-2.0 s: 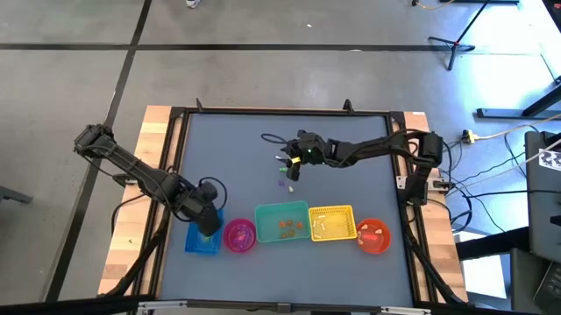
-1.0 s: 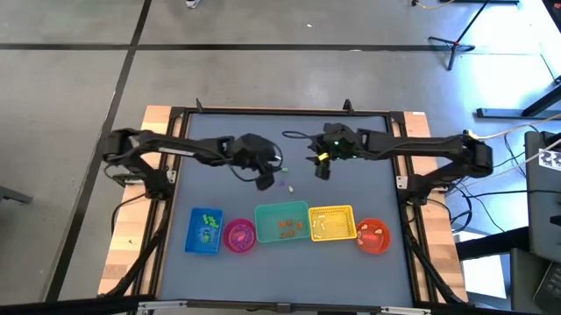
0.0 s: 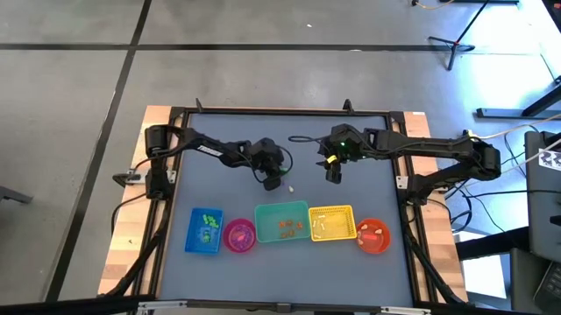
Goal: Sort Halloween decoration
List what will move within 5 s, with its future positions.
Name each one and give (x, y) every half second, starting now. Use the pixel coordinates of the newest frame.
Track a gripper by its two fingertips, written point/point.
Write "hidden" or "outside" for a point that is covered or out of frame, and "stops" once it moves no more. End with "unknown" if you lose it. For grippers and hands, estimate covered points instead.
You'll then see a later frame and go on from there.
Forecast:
green toy piece: (283, 170) (283, 170) hidden hidden hidden hidden hidden hidden (195, 246) stops
robot's left gripper: (283, 167)/(285, 174) (284, 170)/(285, 174) (285, 171)/(286, 172) (284, 167)/(284, 168) (255, 189)/(255, 190) (214, 227)/(214, 228) (201, 230)/(204, 232) (217, 214)/(222, 221) (269, 169)/(274, 177) (289, 166)/(292, 175) (286, 174)/(288, 183)

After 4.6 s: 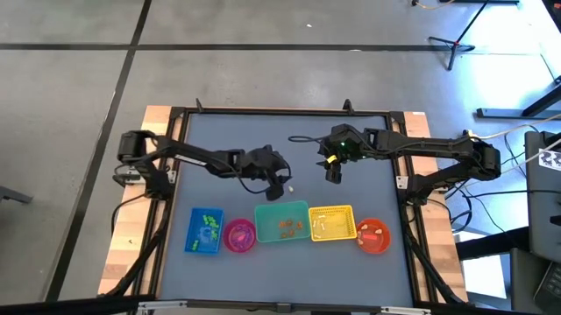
robot's left gripper: (289, 169)/(291, 178) (284, 174)/(286, 183) (283, 176)/(284, 184) (282, 179)/(283, 188) (282, 182)/(282, 187) (282, 186)/(282, 187) (280, 183)/(280, 183) (258, 214)/(258, 214) (240, 244)/(240, 244) (237, 236)/(238, 240) (237, 235)/(238, 241)
robot's right gripper: (317, 163)/(318, 154) (317, 163)/(318, 154) (317, 163)/(318, 154) (317, 163)/(318, 154) (317, 163)/(318, 154) (317, 163)/(318, 154) (317, 163)/(318, 154) (315, 162)/(317, 153) (315, 162)/(317, 153) (313, 161)/(316, 152) (300, 166)/(304, 159)

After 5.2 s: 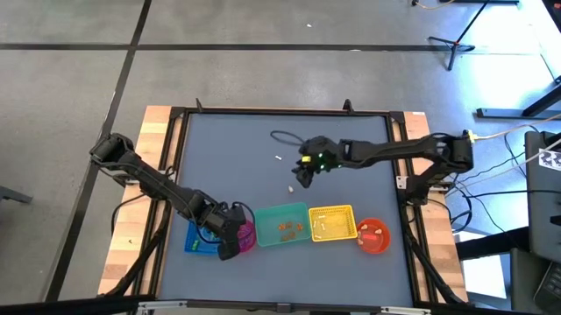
robot's left gripper: (237, 236)/(238, 241) (236, 236)/(238, 241) (237, 236)/(239, 241) (237, 236)/(239, 241) (238, 233)/(241, 238) (238, 233)/(240, 238) (238, 233)/(240, 238) (238, 233)/(240, 238) (238, 233)/(240, 238) (242, 225)/(245, 230) (260, 210)/(262, 216)
robot's right gripper: (293, 170)/(297, 163) (288, 181)/(293, 174) (287, 188)/(292, 182) (288, 188)/(294, 182) (287, 191)/(293, 185) (287, 192)/(293, 186) (288, 192)/(293, 187) (290, 190)/(291, 188) (289, 189)/(291, 188) (288, 184)/(289, 182) (320, 206)/(320, 204)

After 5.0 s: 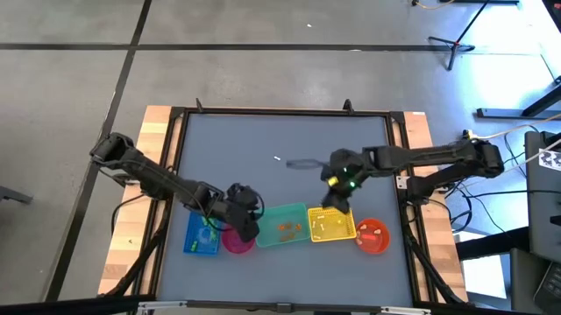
robot's left gripper: (260, 210)/(262, 216) (272, 198)/(274, 203) (272, 193)/(274, 198) (287, 168)/(290, 174) (289, 134)/(292, 139) (297, 134)/(299, 139) (284, 143)/(285, 148) (281, 154)/(281, 159) (278, 158)/(278, 162) (279, 160)/(279, 163) (279, 162)/(279, 163)
robot's right gripper: (320, 206)/(320, 204) (356, 235)/(356, 232) (372, 235)/(372, 231) (372, 238)/(372, 228) (371, 237)/(372, 228) (363, 229)/(363, 219) stops

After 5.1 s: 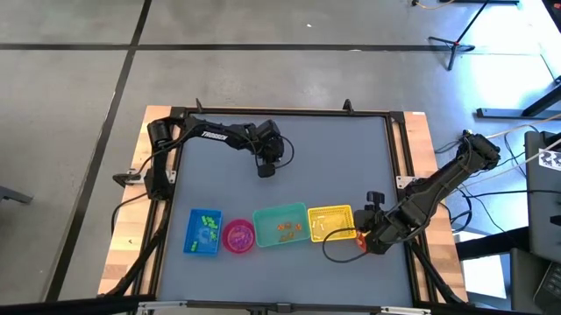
small white bone: hidden hidden hidden hidden hidden hidden (324, 219) (328, 220) (332, 225) stops
robot's left gripper: (279, 162)/(279, 163) (279, 163)/(279, 164) (286, 168)/(286, 168) (305, 175)/(305, 176) (320, 201)/(320, 201) (320, 217)/(320, 218) (322, 218)/(322, 219) (326, 222)/(326, 223) (329, 221)/(329, 224) (329, 220)/(329, 225) (326, 200)/(326, 205)

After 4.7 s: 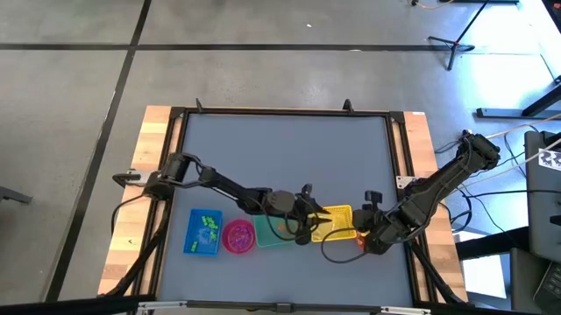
robot's left gripper: (331, 216)/(331, 222) (314, 191)/(314, 194) (270, 163)/(270, 163) (229, 165)/(229, 165) (217, 174)/(217, 174) (215, 175)/(215, 175) (215, 168)/(215, 168) (217, 163)/(217, 163) (217, 160)/(217, 160) (217, 160)/(217, 160) (218, 165)/(218, 165)
robot's right gripper: (356, 227)/(356, 218) (349, 219)/(349, 218) (336, 203)/(336, 202) (356, 181)/(356, 181) (364, 175)/(364, 175) (363, 178)/(363, 178) (359, 184)/(359, 184) (357, 189)/(357, 189) (357, 189)/(357, 189) (350, 187)/(350, 186) (350, 188)/(350, 188)

